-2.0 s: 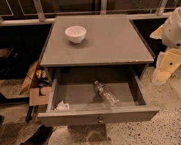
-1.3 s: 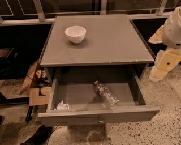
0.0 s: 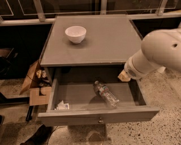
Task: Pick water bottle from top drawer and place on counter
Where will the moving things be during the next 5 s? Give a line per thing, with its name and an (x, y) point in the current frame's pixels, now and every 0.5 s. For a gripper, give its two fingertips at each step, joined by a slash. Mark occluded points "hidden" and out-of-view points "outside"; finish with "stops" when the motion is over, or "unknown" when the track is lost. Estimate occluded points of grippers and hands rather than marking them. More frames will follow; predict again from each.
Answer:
robot gripper with yellow fingers: (119, 78)/(122, 74) (111, 85)/(114, 81) (111, 85)/(115, 82) (111, 88)/(114, 84) (111, 90)/(114, 86) (105, 97)/(114, 86) (102, 102)/(115, 88) (100, 104)/(113, 90) (99, 105)/(112, 93) (100, 105)/(111, 95) (103, 104)/(111, 96)

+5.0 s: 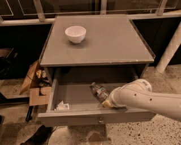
clear plastic water bottle: (105, 95) (105, 94) (104, 92) (103, 86) (101, 79) (100, 80) (100, 81) (101, 78) (100, 71) (97, 63) (94, 57)
robot gripper with yellow fingers: (103, 104)/(111, 96) (104, 103)/(111, 96) (104, 101)/(111, 94) (104, 95)/(111, 85) (104, 88)/(110, 76) (105, 89)/(109, 77) (105, 90)/(108, 78) (109, 87)/(109, 74) (109, 79)/(108, 65) (107, 71)/(106, 56) (103, 65)/(103, 51)

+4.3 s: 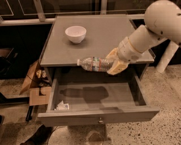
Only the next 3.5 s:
clear plastic water bottle: (98, 65) (95, 59) (92, 53) (90, 49) (91, 48) (91, 50) stops
robot gripper with yellow fingers: (108, 73)/(107, 58) (104, 67)/(104, 53) (100, 61)/(101, 48) (98, 56)/(99, 44) (98, 56)/(99, 44) (98, 58)/(99, 44) (99, 62)/(100, 40) (100, 65)/(100, 37)

